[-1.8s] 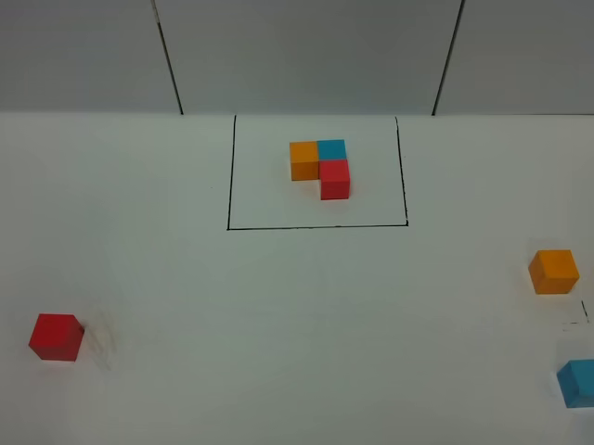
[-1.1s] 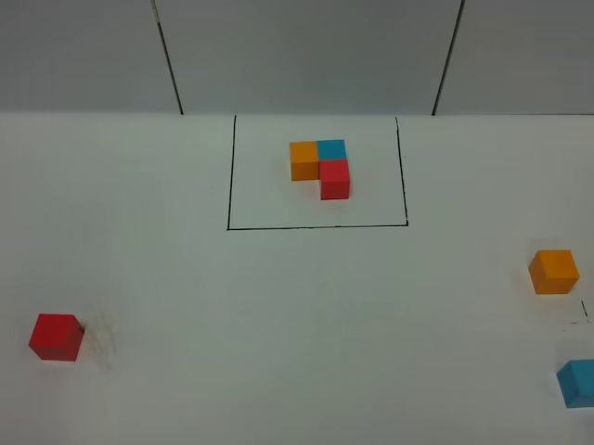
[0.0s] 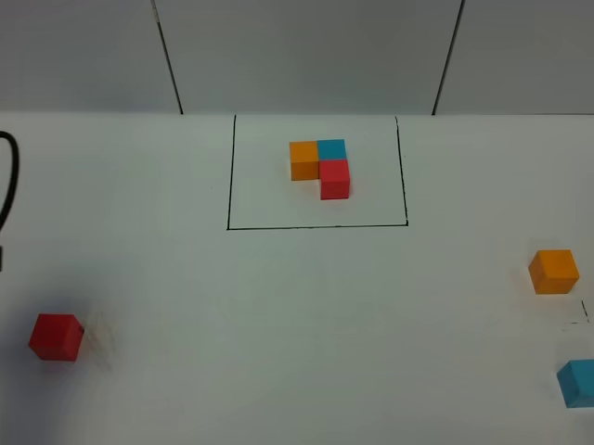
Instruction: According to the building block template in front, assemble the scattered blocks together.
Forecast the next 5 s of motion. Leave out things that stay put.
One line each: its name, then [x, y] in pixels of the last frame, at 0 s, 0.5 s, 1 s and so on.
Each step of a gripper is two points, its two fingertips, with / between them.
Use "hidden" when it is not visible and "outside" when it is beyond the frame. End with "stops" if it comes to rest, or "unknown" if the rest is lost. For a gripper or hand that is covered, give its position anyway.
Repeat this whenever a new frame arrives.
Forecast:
red cube: [57, 337] [57, 337] [81, 334] [181, 321] [281, 307] [348, 320] [364, 348] hidden [366, 349] stops
left gripper: outside outside [39, 335]/[105, 334] [154, 319]/[191, 337] [270, 304]/[277, 340] [347, 314]/[341, 361] [366, 340]/[363, 388] [370, 318]/[369, 384] [296, 191]/[288, 240] [89, 112]/[57, 153] outside

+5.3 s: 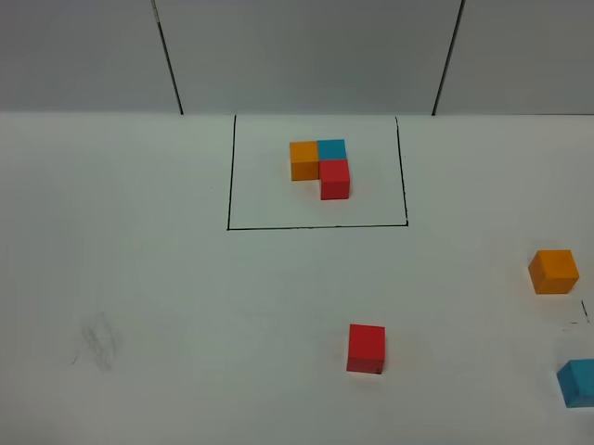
right gripper: outside outside outside outside outside outside outside outside [576, 360]/[592, 360] [562, 380]/[592, 380] [556, 390]/[592, 390]

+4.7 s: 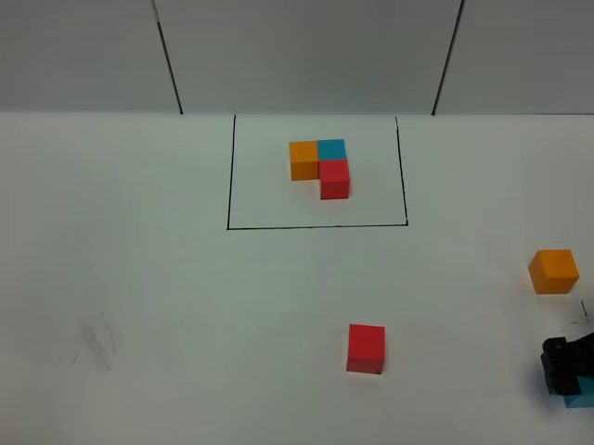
blue cube: [581, 383] [579, 382] [573, 372] [540, 312] [470, 272] [395, 265] [376, 279] [369, 298] [368, 310] [365, 314] [364, 316]
right gripper: [554, 392]/[592, 392] [558, 390]/[592, 390] [556, 379]/[592, 379] [518, 315]/[564, 317] [446, 274]/[495, 277] [373, 268]/[418, 271] [354, 282]/[397, 285] [348, 301]/[390, 304] [346, 312]/[388, 315] [344, 319]/[386, 322] [343, 323]/[385, 325]

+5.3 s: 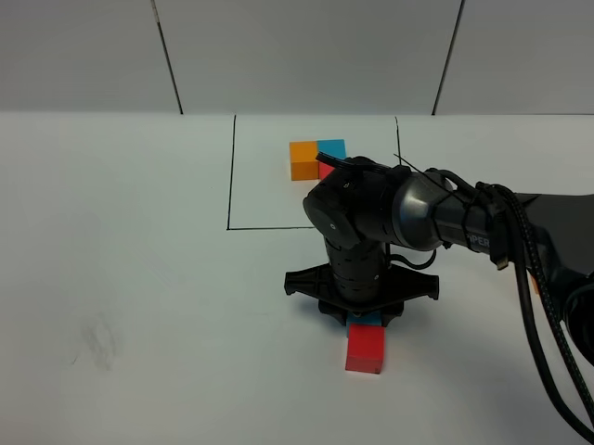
right gripper: [343, 324]/[385, 325] [343, 324]/[385, 325] [343, 324]/[385, 325] [342, 319]/[390, 322] [344, 269]/[425, 269] [364, 197]/[456, 194] outside [592, 197]/[592, 197] [540, 239]/[592, 239] [532, 255]/[592, 255] [532, 264]/[588, 263]

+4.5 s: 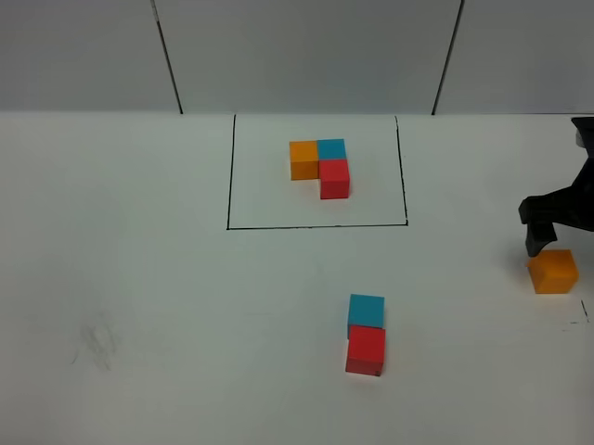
orange cube: [553, 272] [553, 272] [553, 272] [538, 246] [466, 223] [347, 232] [310, 262] [311, 276] [311, 290] [314, 302] [322, 309]
right gripper: [532, 255]/[592, 255] [532, 264]/[588, 263] [533, 273]/[582, 271] [518, 252]/[559, 239] [455, 242]/[479, 212] [355, 272]/[355, 228] [324, 304]/[320, 259] [318, 316]/[317, 271] [312, 327]/[314, 283] [311, 337]/[314, 292] [317, 343]/[321, 298]

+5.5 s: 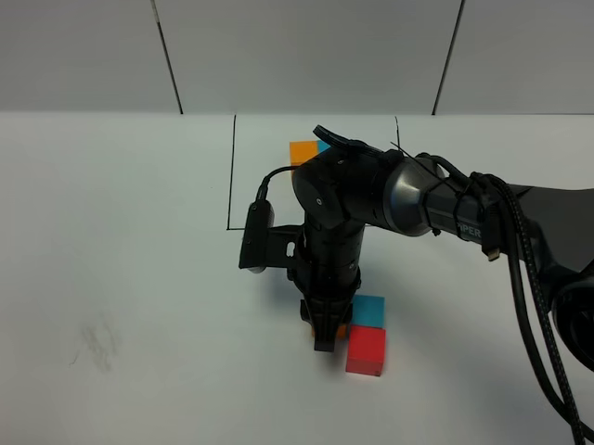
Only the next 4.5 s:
right gripper: [324, 349]/[328, 304] [325, 351]/[328, 306] [324, 341]/[331, 294] [321, 312]/[336, 262] [318, 288]/[340, 235] outside outside outside outside outside

